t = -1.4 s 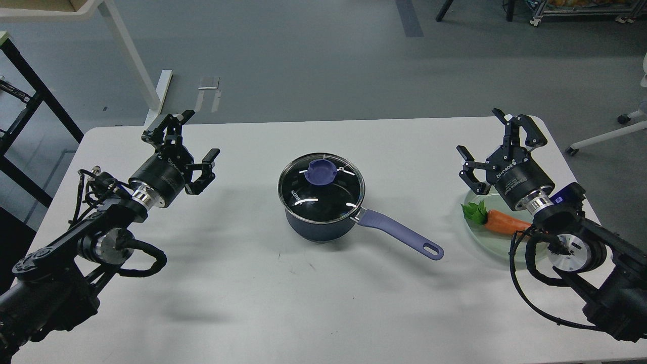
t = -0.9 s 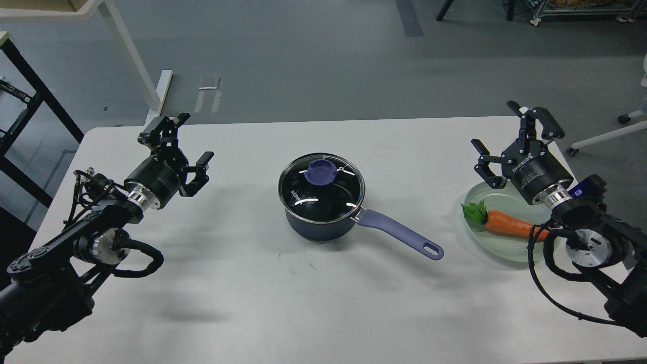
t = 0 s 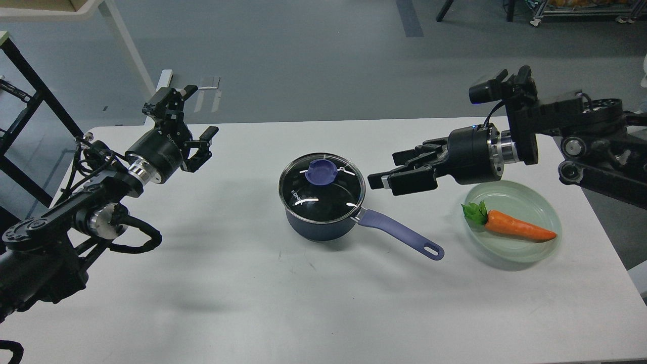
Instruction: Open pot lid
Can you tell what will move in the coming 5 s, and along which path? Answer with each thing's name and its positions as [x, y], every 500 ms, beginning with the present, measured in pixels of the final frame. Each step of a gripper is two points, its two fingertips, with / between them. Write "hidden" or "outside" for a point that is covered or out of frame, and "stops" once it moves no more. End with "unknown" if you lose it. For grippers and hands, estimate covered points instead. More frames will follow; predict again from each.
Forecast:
glass lid with blue knob: [321, 188] [321, 188] [321, 188] [321, 188] [321, 188] [321, 188] [320, 190] [319, 190] [322, 190] [323, 180] [269, 158]
robot's left gripper: [195, 89]/[215, 126] [198, 81]/[217, 119] [201, 76]/[220, 115] [203, 73]/[222, 112] [219, 60]/[233, 101] [320, 84]/[298, 95] [349, 168]/[328, 136] [338, 190]/[318, 158] [333, 188]/[322, 171] [335, 182]/[327, 170] [291, 138]/[282, 126]
robot's right gripper: [372, 179]/[395, 160] [390, 233]/[410, 208] [393, 245]/[407, 227] [395, 241]/[404, 230] stops

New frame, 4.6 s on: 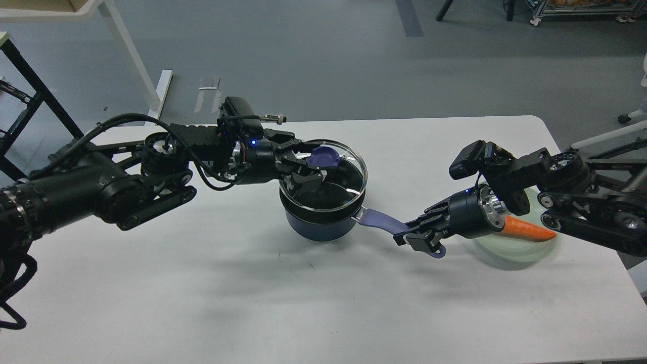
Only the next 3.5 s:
glass lid with blue knob: [323, 176] [246, 151] [184, 202] [161, 227] [159, 234] stops
robot's left gripper: [333, 168]/[324, 155] [261, 138]/[251, 127] [182, 198]/[172, 187] [164, 223]/[151, 211] [164, 235]/[140, 212] [167, 158]/[139, 159] [143, 69]/[146, 107] [164, 52]/[176, 93]
robot's right gripper: [398, 239]/[403, 232] [398, 239]/[403, 232] [397, 239]/[403, 231] [398, 239]/[404, 231] [397, 239]/[403, 231] [398, 241]/[410, 226] [414, 235]/[435, 212] [489, 35]/[499, 63]

